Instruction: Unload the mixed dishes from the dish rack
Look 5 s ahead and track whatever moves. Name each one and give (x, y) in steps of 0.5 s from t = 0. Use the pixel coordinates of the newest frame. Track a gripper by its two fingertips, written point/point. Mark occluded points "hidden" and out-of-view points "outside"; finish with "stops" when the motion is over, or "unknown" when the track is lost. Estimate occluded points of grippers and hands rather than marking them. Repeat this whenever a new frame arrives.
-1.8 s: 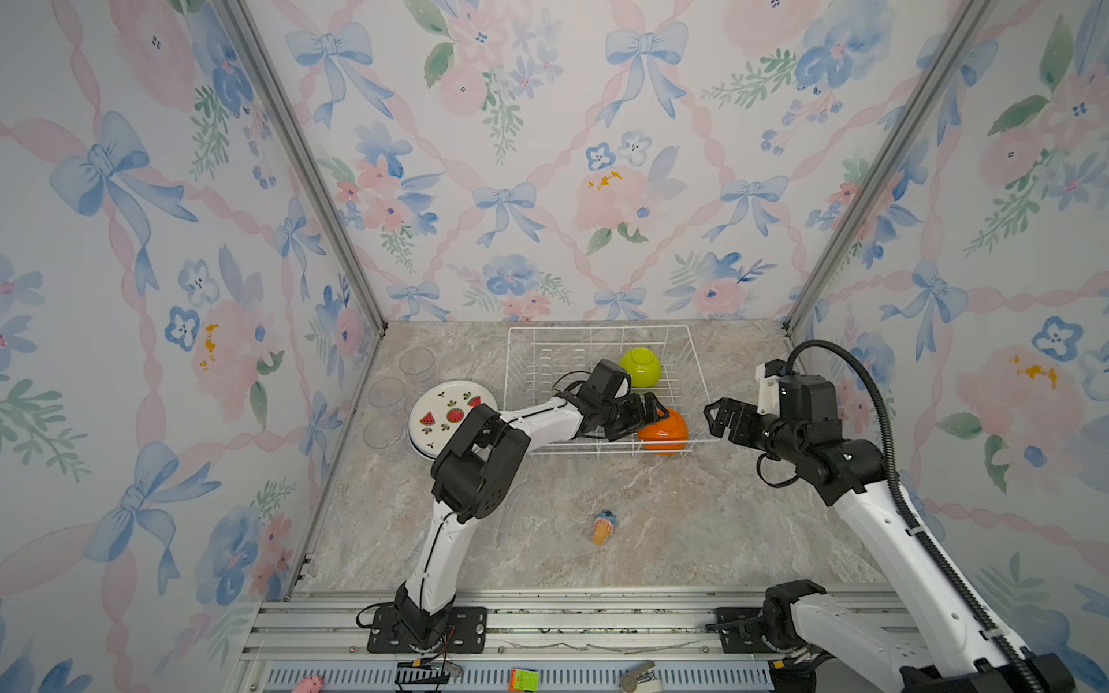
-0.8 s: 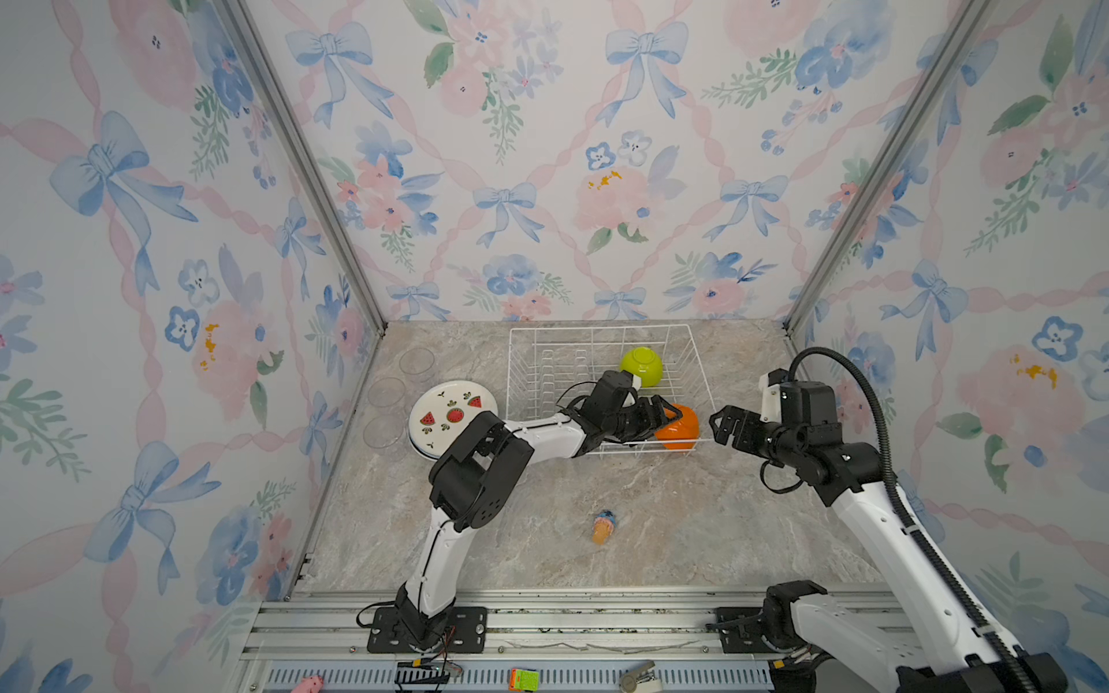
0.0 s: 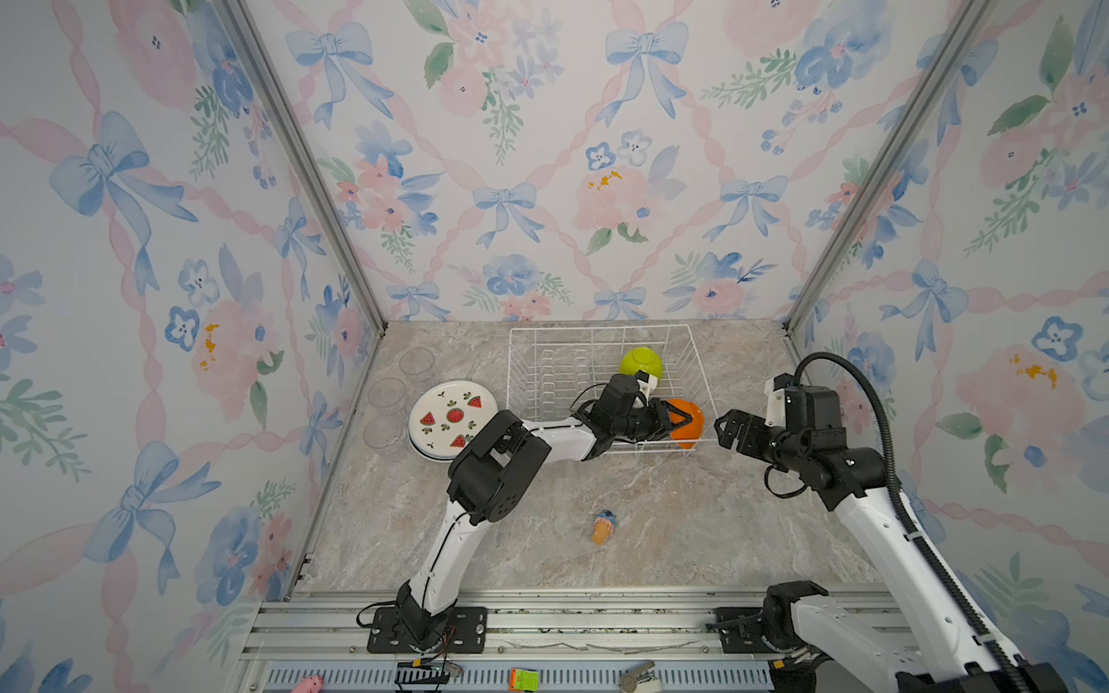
orange bowl with white interior: (681, 421) (677, 418) (673, 416) (662, 399) (633, 374) (579, 359) hidden hidden hidden hidden (491, 493)
robot's left gripper: (684, 426)/(692, 420) (691, 419)/(693, 417) (689, 418)/(691, 416) (679, 407)/(682, 407) (651, 379)/(654, 379) (565, 370)/(569, 370) (512, 392)/(516, 391) (496, 444)/(500, 444) (505, 494)/(509, 494) (505, 503)/(509, 503) (513, 496)/(517, 496)
robot's right gripper: (717, 423)/(759, 437) (718, 423)/(760, 438) (719, 423)/(761, 438) (719, 423)/(760, 438) (703, 416)/(744, 429) (668, 402)/(708, 411) (651, 396)/(690, 403) (635, 389)/(675, 394) stops

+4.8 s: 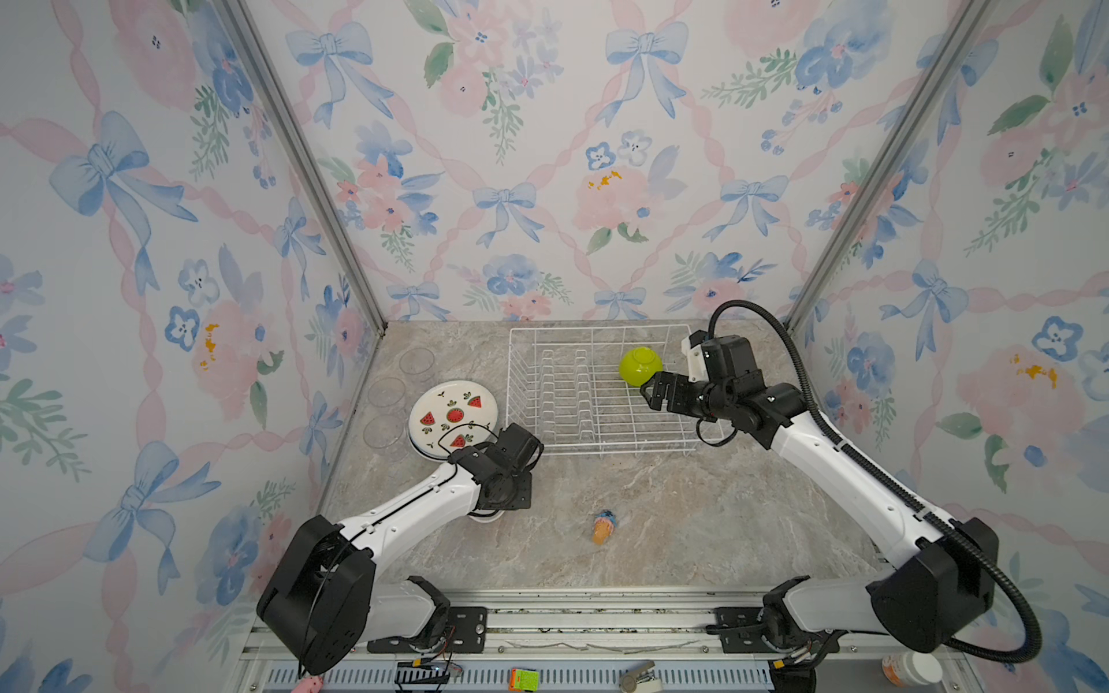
robot's left gripper: (511, 497)/(515, 497) (509, 493)/(526, 494) (507, 481)/(551, 485) (510, 471)/(555, 476) (519, 453)/(564, 458) (524, 431)/(570, 435) (522, 422)/(568, 426) (515, 420)/(561, 422) stops
robot's right gripper: (642, 389)/(680, 396) (647, 388)/(685, 396) (648, 396)/(686, 404) (650, 400)/(688, 409) (648, 409)/(690, 414) (634, 397)/(677, 391) (617, 382)/(654, 365) (619, 387)/(649, 363) (619, 381)/(645, 356) (622, 369)/(649, 346) (625, 375)/(654, 352)

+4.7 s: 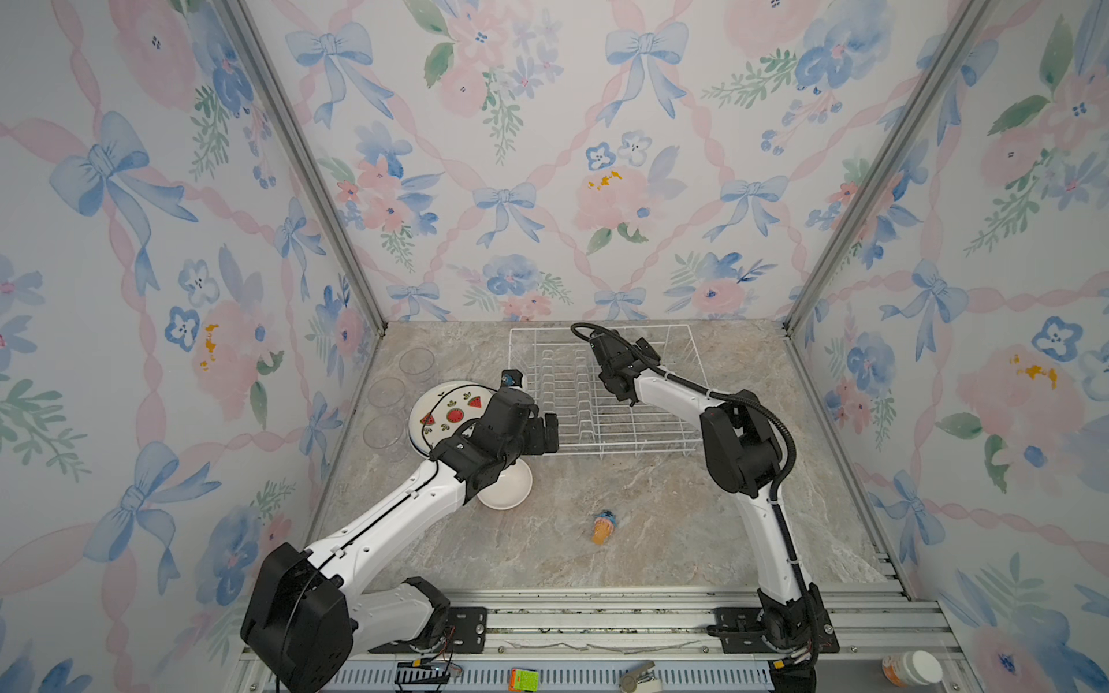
robot's right gripper: (622, 371)/(649, 348) (632, 374)/(661, 352) (638, 372)/(667, 351) (645, 372)/(673, 351) (652, 369)/(678, 350) (658, 366)/(674, 352) (656, 354)/(666, 343) stops

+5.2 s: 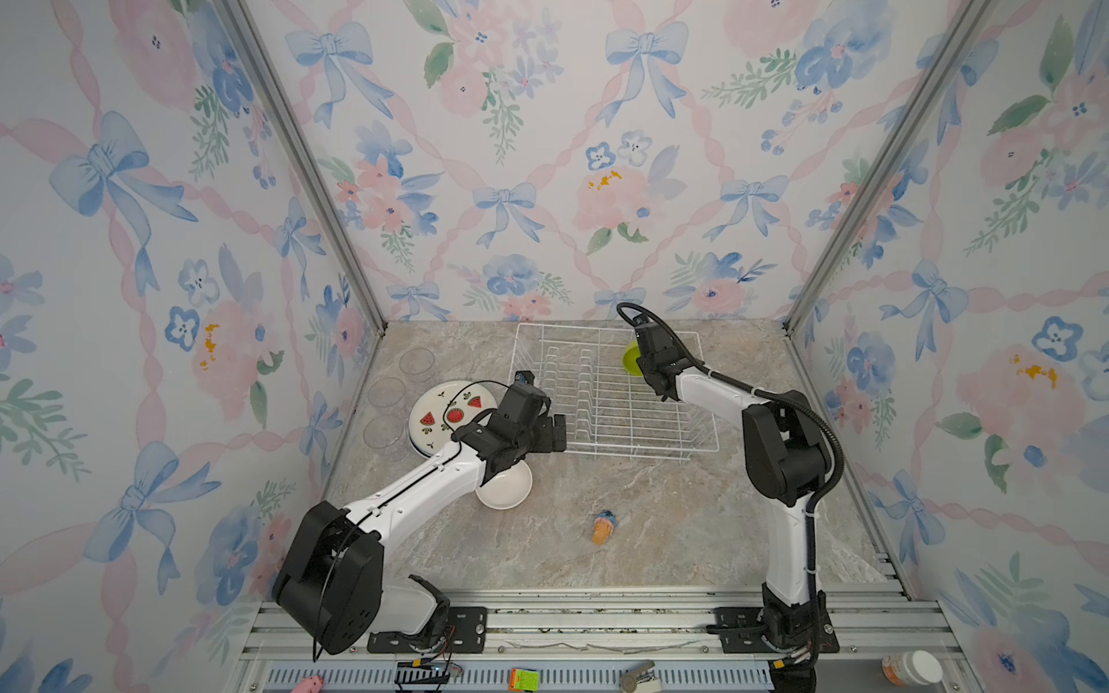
lime green bowl: (645, 359) (648, 354) (651, 349) (652, 345) (637, 353) (587, 380) (547, 413) (526, 436) (513, 459) (508, 474) (510, 481)
robot's left gripper: (521, 428)/(564, 427) (521, 427)/(564, 427) (521, 427)/(564, 426) (521, 423)/(564, 423) (501, 410)/(545, 405) (451, 421)/(498, 409) (415, 444)/(462, 425) stops
robot's right gripper: (663, 353)/(665, 352) (667, 355)/(670, 354) (676, 344)/(679, 344) (676, 346)/(678, 346) (656, 352)/(659, 352) (605, 381)/(607, 381) (565, 413)/(567, 412) (544, 433)/(547, 432) (533, 453)/(536, 451) (530, 463)/(532, 462) (529, 466)/(531, 464)

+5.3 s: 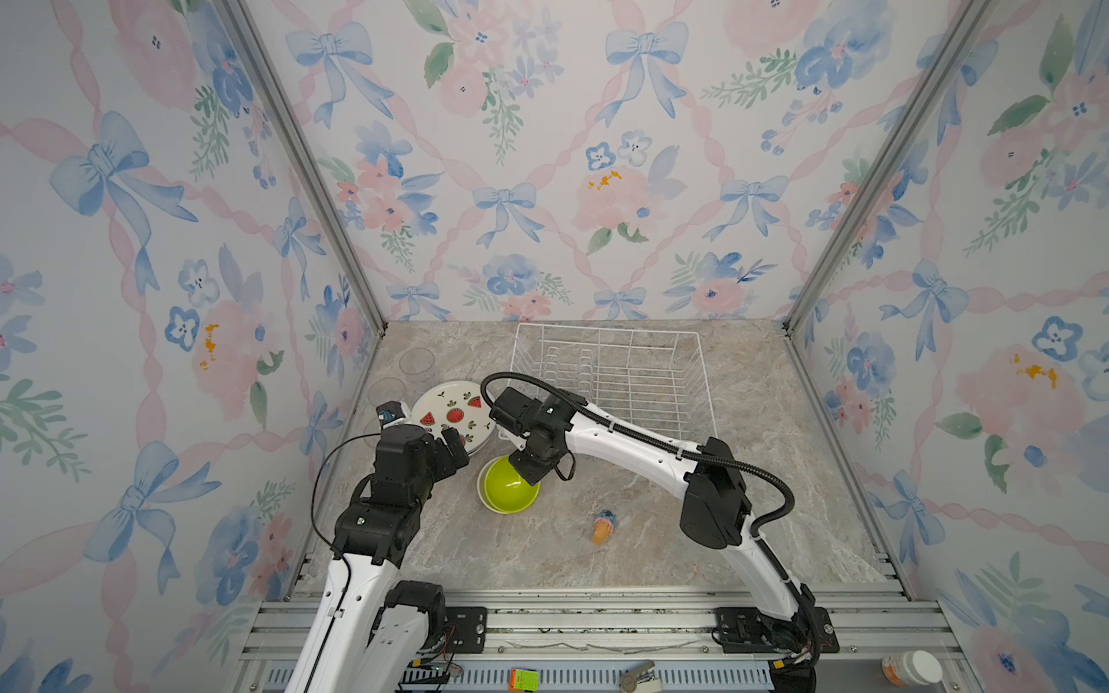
robot's left gripper: (410, 453)/(456, 433) (410, 453)/(456, 433) (410, 453)/(456, 433) (409, 453)/(455, 433) (412, 453)/(457, 432) (430, 441)/(469, 421) (422, 420)/(461, 398) (416, 404)/(458, 387) (413, 404)/(457, 394) (420, 414)/(463, 409) (418, 415)/(461, 408)
robot's right gripper: (532, 469)/(534, 468) (528, 466)/(530, 464) (524, 469)/(534, 460) (523, 450)/(535, 440) (599, 397)/(626, 386) (713, 377)/(763, 383) (733, 378)/(779, 390) (724, 391)/(767, 401) (721, 392)/(763, 401) (734, 394)/(777, 404) (727, 402)/(770, 409)

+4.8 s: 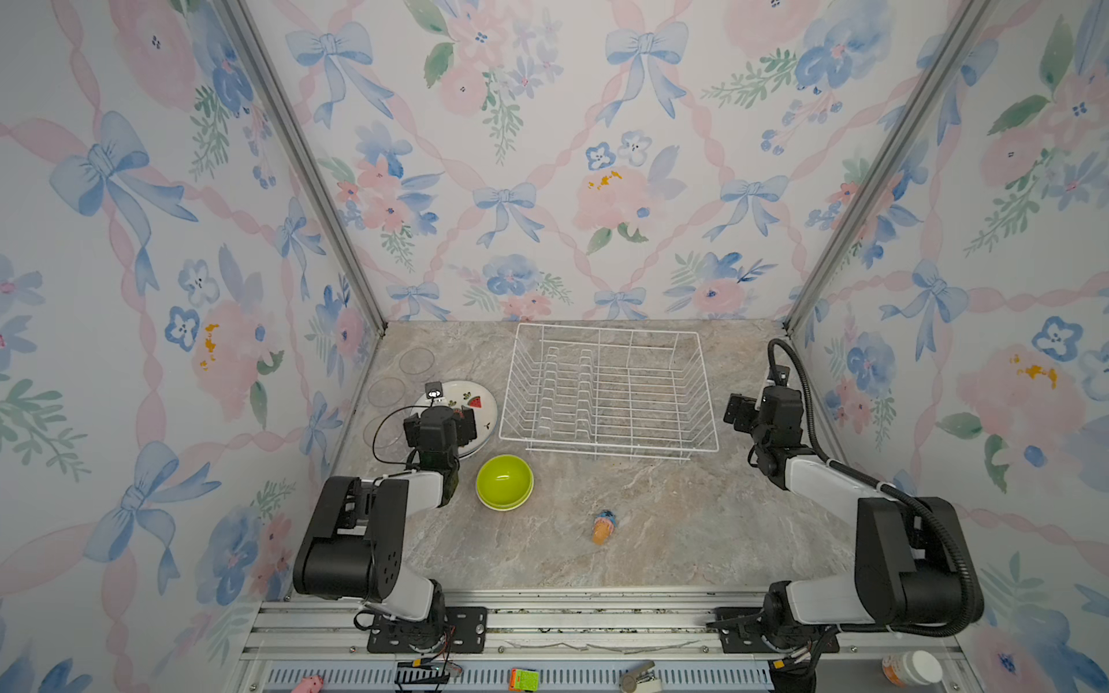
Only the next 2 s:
robot's right gripper: (734, 397)/(778, 406) (724, 407)/(767, 413) stops

